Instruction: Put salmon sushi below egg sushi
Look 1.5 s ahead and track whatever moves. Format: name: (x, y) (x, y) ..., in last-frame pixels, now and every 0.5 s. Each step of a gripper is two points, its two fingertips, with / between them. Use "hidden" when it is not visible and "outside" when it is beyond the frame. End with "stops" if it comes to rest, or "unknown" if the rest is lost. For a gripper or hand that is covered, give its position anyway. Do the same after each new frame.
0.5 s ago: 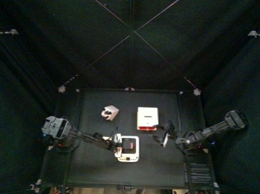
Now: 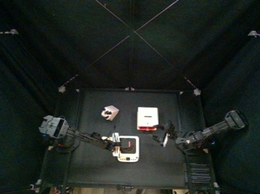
salmon sushi: (127, 144) (110, 153) (108, 155) (107, 155)
left gripper: (130, 148)/(130, 141) (115, 158)/(115, 151) (111, 158)/(112, 151) (110, 158)/(111, 149)

